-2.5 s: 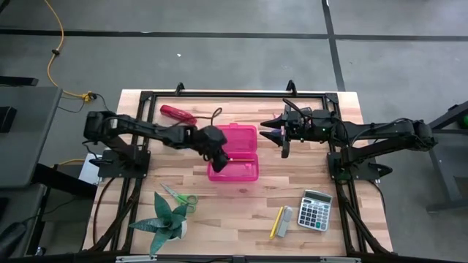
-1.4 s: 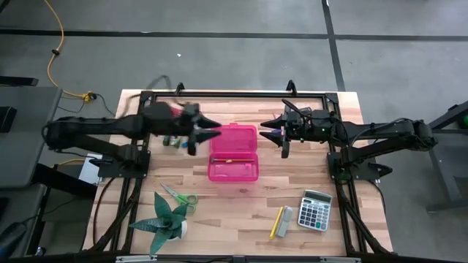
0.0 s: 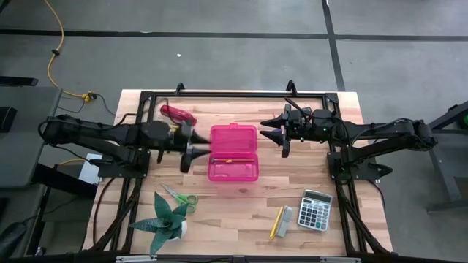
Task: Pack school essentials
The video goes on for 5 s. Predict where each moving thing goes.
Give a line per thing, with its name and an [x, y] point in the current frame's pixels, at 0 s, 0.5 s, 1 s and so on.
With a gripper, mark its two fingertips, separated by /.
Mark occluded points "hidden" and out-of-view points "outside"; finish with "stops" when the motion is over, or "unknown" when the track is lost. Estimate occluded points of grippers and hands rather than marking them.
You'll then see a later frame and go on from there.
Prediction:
green-handled scissors: [181, 198] [181, 198] [181, 198] [181, 198] [180, 192] [185, 153] [200, 128] [215, 133] [222, 137] [227, 151] [231, 162]
robot's left gripper: [212, 144]/[212, 151] [186, 174]/[186, 181] [190, 192]/[190, 198] [191, 191]/[191, 197] [189, 189]/[189, 189] [191, 149]/[191, 149] [196, 112]/[196, 112] [222, 124]/[222, 124] [223, 124]/[223, 124] [233, 141]/[233, 141] [241, 160]/[241, 160]

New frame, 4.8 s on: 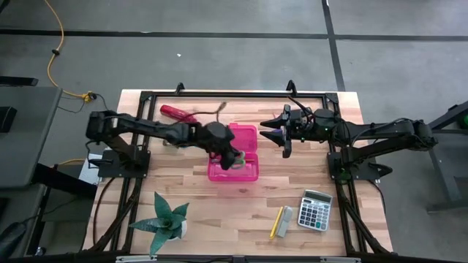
robot's left gripper: [239, 154]/[239, 154] [241, 165]/[241, 166] [241, 163]/[241, 166] [241, 156]/[242, 162] [220, 120]/[219, 127] [209, 120]/[209, 125] stops
robot's right gripper: [260, 132]/[260, 124] [260, 132]/[260, 125] [260, 132]/[260, 125] [259, 133]/[260, 125] [259, 133]/[260, 125] [259, 133]/[260, 125] [259, 131]/[260, 124] [274, 123]/[280, 121] [275, 132]/[277, 126] [279, 131]/[277, 125] [278, 135]/[276, 129]

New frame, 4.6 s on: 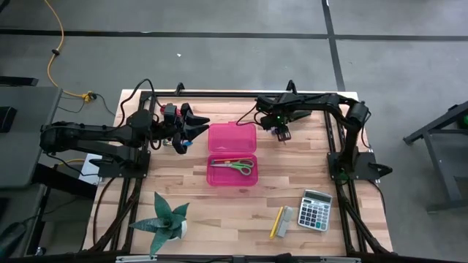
purple eraser: [276, 132] hidden hidden hidden [268, 137] [262, 137] [259, 128] [258, 127] hidden hidden hidden
robot's right gripper: [279, 132]/[277, 126] [278, 136]/[276, 130] [277, 136]/[276, 130] [277, 134]/[276, 131] [268, 141]/[267, 139] [261, 138]/[261, 136] [257, 130]/[257, 127] [257, 130]/[257, 127] [238, 154]/[238, 151] [236, 176]/[236, 173] [242, 179]/[242, 174]

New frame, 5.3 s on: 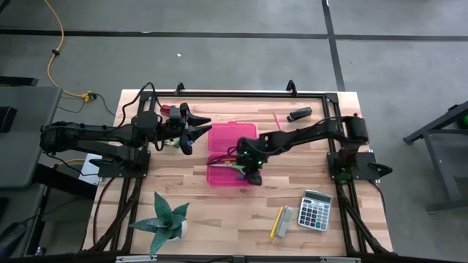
pink pen: [280, 129] [280, 129] [280, 129] [280, 129] [280, 129] [280, 129] [277, 126] [268, 120] [260, 114] [252, 115] [247, 122]
robot's right gripper: [245, 178]/[244, 172] [254, 144]/[255, 138] [261, 127]/[263, 120] [261, 127]/[263, 121] [288, 133]/[294, 131] [280, 137]/[286, 136] [284, 139]/[287, 138] [286, 140]/[286, 140] [270, 126]/[270, 126] [253, 131]/[253, 131] [253, 130]/[253, 130]

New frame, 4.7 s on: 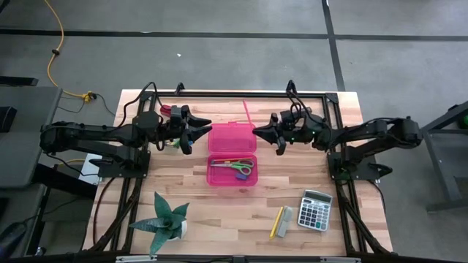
pink pen: [249, 118] [246, 125] [235, 167] [233, 175] [233, 180] stops
robot's left gripper: [212, 122]/[212, 127] [212, 122]/[212, 127] [212, 122]/[212, 127] [212, 121]/[212, 127] [211, 121]/[212, 127] [211, 121]/[212, 127] [212, 123]/[212, 128] [212, 126]/[212, 132] [203, 115]/[206, 119] [187, 136]/[191, 140] [188, 141]/[191, 145]
robot's right gripper: [252, 131]/[252, 131] [250, 139]/[250, 139] [245, 170]/[245, 170] [246, 177]/[246, 177] [246, 180]/[246, 175] [254, 153]/[255, 147] [262, 132]/[262, 126] [260, 133]/[260, 127] stops

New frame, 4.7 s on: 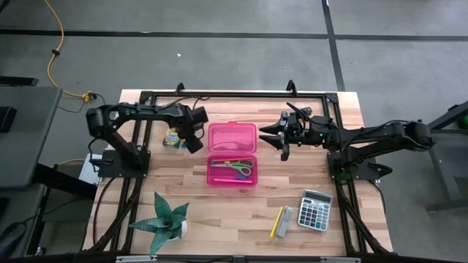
blue eraser: [186, 144] [186, 144] [186, 144] hidden hidden [205, 130] [205, 130] [218, 147] [221, 167] [219, 168] [218, 170]
robot's left gripper: [187, 139]/[190, 143] [189, 141]/[192, 146] [187, 144]/[189, 148] [186, 144]/[187, 146] [207, 116]/[208, 118] [205, 127]/[205, 130] [205, 127]/[205, 130] [217, 144]/[217, 147] [222, 168]/[222, 171] [220, 169]/[220, 172] [218, 158]/[219, 167]

